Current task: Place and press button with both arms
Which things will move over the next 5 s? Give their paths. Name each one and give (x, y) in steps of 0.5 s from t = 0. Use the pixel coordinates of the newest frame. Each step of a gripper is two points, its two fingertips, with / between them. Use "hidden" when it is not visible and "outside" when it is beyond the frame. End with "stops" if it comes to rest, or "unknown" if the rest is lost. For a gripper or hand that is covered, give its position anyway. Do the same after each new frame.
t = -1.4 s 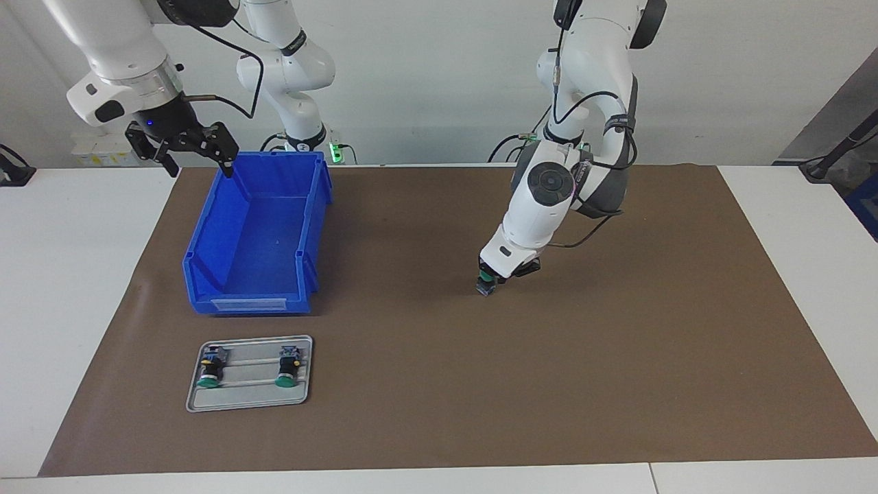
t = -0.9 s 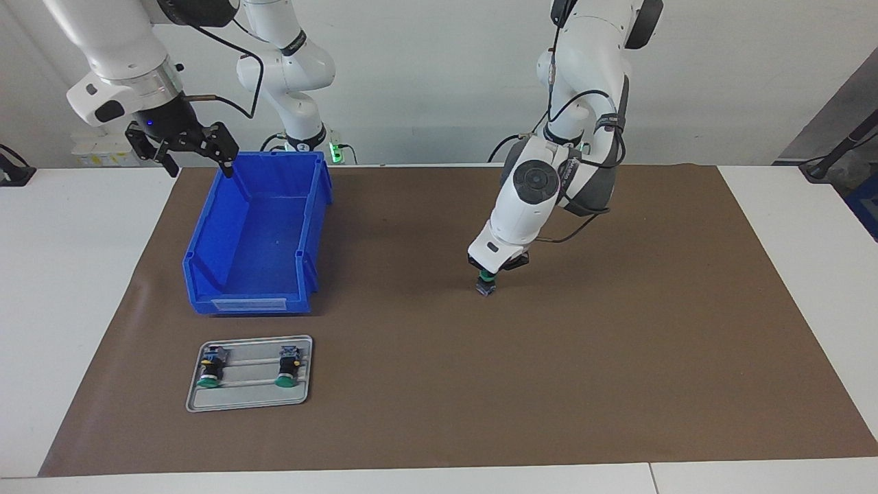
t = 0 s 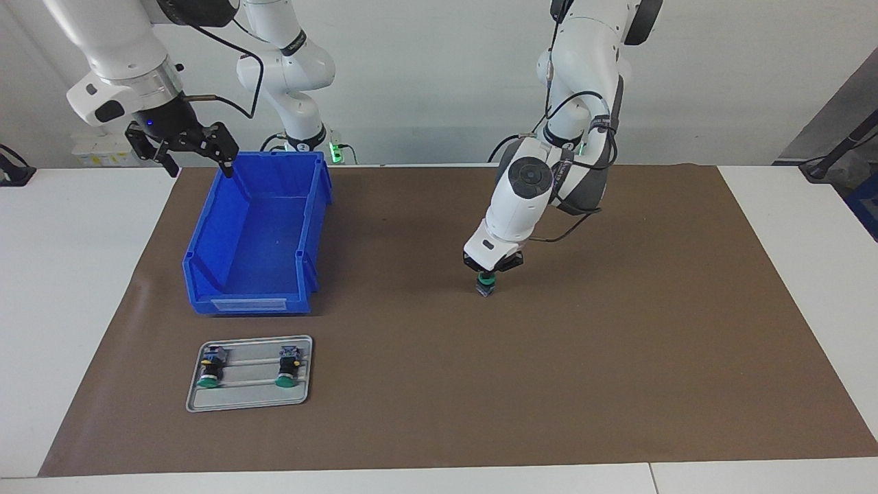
robot's left gripper: (485, 276)/(485, 276) (490, 273)/(491, 273) (546, 252)/(547, 252) (632, 208)/(649, 205) (648, 189)/(695, 182) (654, 183)/(702, 177) (638, 183)/(684, 181) (629, 182)/(673, 180) stops
robot's right gripper: (177, 173)/(228, 174) (177, 173)/(228, 174) (177, 173)/(228, 174) (177, 173)/(228, 174) (177, 173)/(228, 174) (202, 176)/(253, 176) (349, 222)/(394, 223) (444, 259)/(480, 270) (470, 268)/(503, 280) (477, 276)/(502, 284) (478, 284)/(491, 288)

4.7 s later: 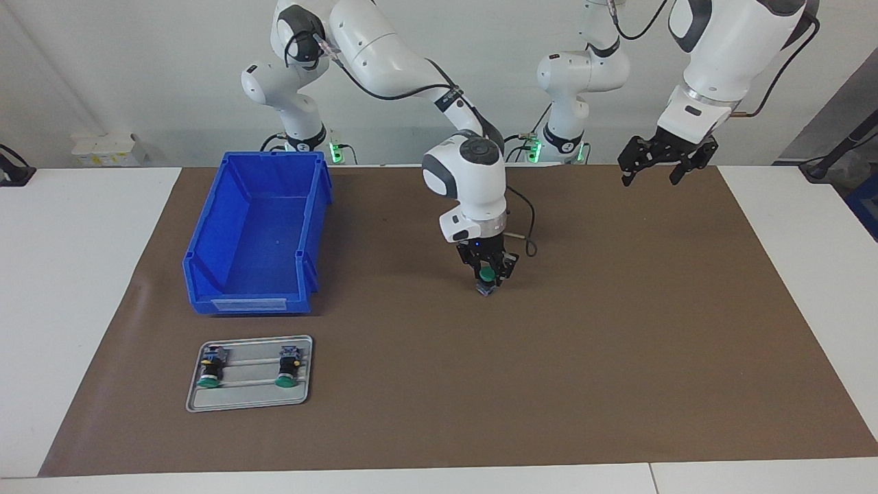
green push button: (486, 281) (468, 292) (373, 273) (280, 272) (261, 273) stops
robot's right gripper: (479, 277)/(499, 285) (470, 290)/(483, 295) (368, 270)/(385, 272) (262, 270)/(278, 270) (256, 270)/(271, 270) (255, 274)/(270, 273) (250, 273)/(276, 272) (231, 263)/(271, 263) (198, 214)/(243, 216) (146, 166)/(193, 171) (159, 166)/(208, 170)

